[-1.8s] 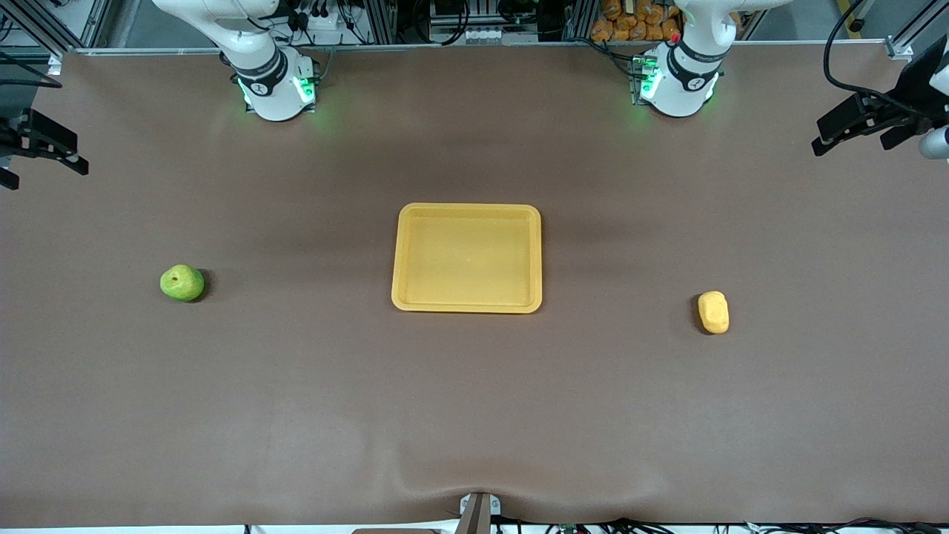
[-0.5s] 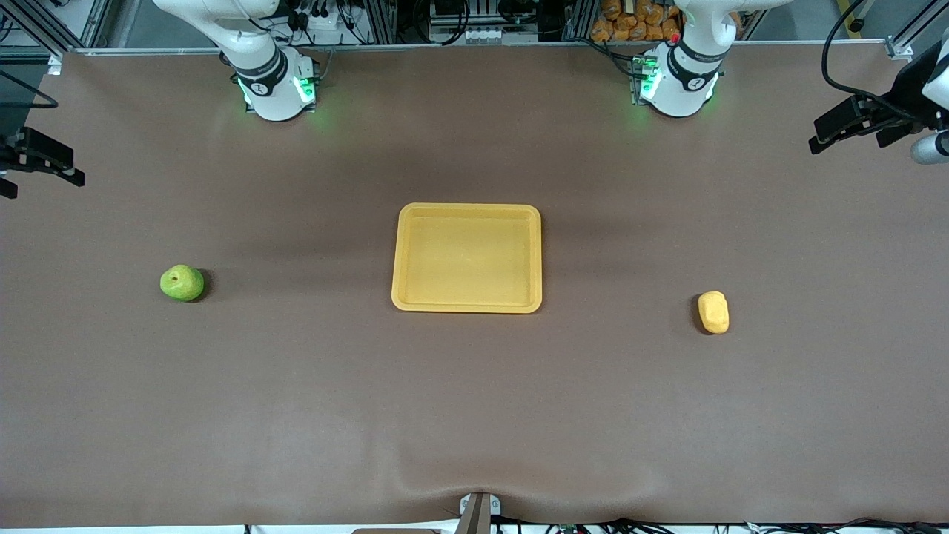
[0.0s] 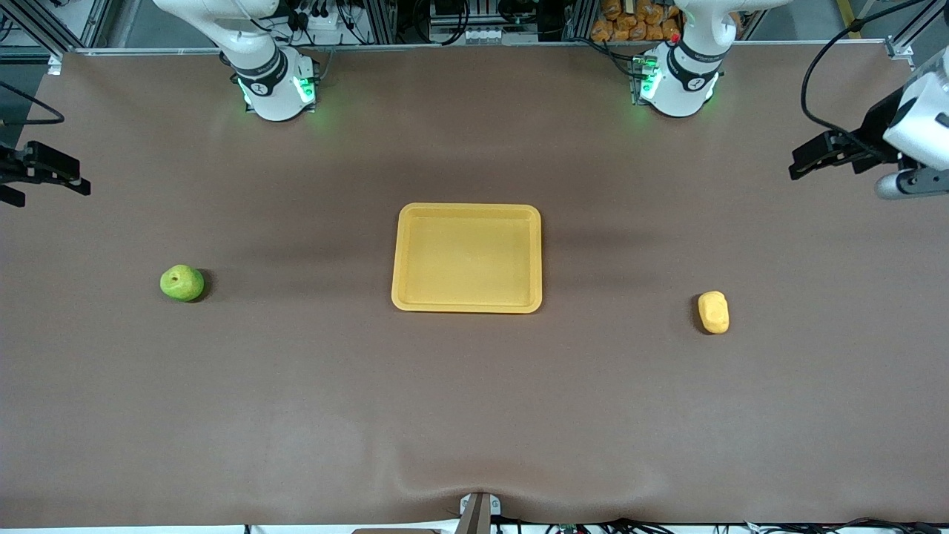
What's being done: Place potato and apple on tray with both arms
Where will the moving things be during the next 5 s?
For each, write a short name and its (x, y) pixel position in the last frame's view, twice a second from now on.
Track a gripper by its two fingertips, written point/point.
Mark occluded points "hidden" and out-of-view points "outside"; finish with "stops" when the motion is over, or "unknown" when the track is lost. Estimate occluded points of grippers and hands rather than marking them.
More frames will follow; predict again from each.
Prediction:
robot's left gripper: (799, 178)/(859, 171) (777, 206)/(832, 200) (759, 239)/(811, 233) (750, 257)/(800, 252) (744, 274)/(792, 269) (734, 298)/(778, 293) (718, 314)/(759, 309) (708, 321)/(748, 316) (700, 322)/(738, 317) (698, 320)/(732, 316) (703, 320)/(725, 317)
robot's right gripper: (27, 201)/(87, 190) (58, 226)/(111, 216) (79, 257)/(129, 248) (101, 271)/(146, 264) (124, 286)/(165, 281) (124, 287)/(164, 283) (134, 288)/(172, 285) (144, 284)/(180, 283) (151, 284)/(186, 283) (158, 284)/(192, 284) (167, 284)/(197, 283)

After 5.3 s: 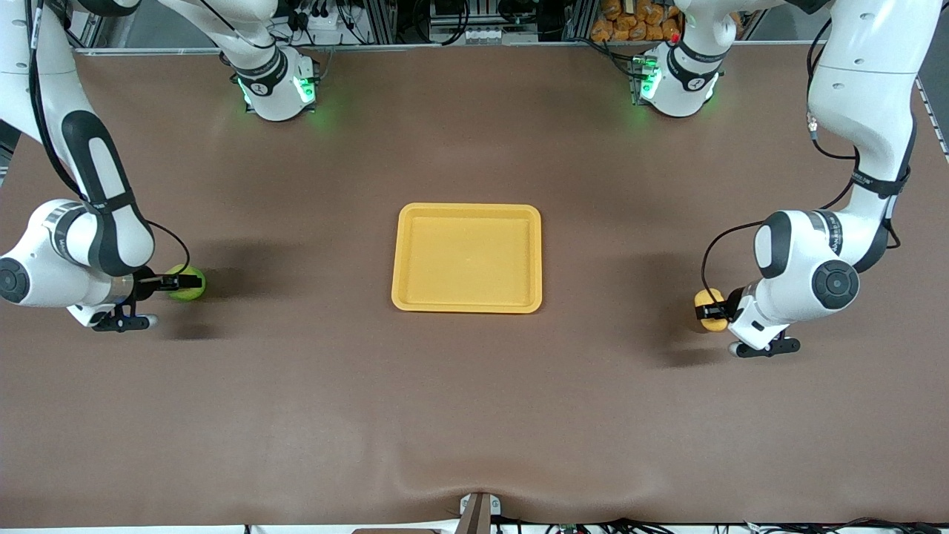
green apple: (184, 283) (182, 285) (185, 286) (195, 285) (208, 280) (229, 278) (256, 275) (300, 266) (352, 256) (401, 251) (414, 255)
yellow potato: (710, 310) (684, 291) (655, 280) hidden hidden hidden hidden hidden (519, 263) stops
robot's left gripper: (704, 317)/(726, 314) (687, 298)/(711, 295) (618, 283)/(643, 280) (556, 269)/(581, 268) (516, 268)/(540, 267) (509, 263)/(531, 263) (504, 265)/(540, 264) (504, 282)/(545, 278) (547, 287)/(593, 276) (592, 278)/(641, 262) (638, 263)/(691, 250)
robot's right gripper: (168, 284)/(197, 282) (163, 287)/(194, 284) (169, 290)/(201, 285) (180, 288)/(212, 283) (188, 282)/(222, 279) (213, 281)/(248, 278) (239, 278)/(274, 276) (282, 269)/(318, 266) (331, 257)/(368, 256) (385, 251)/(421, 251) (409, 255)/(442, 255)

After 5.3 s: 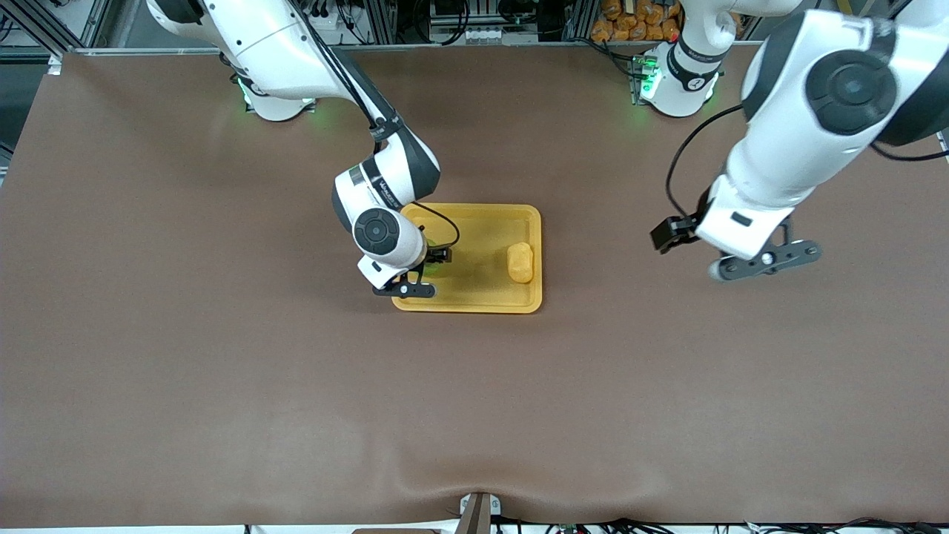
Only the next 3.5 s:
robot's left gripper: (669, 251)/(724, 238) (707, 233)/(764, 218) (742, 227)/(801, 215) (771, 212)/(833, 202) (803, 182)/(867, 172) (821, 165)/(883, 156) (802, 163)/(865, 156) (788, 158)/(853, 156)
robot's right gripper: (407, 257)/(439, 258) (405, 257)/(438, 258) (401, 254)/(440, 255) (367, 258)/(411, 262) (283, 273)/(328, 285) (186, 257)/(230, 277) (84, 206)/(135, 218) (50, 137)/(109, 144)

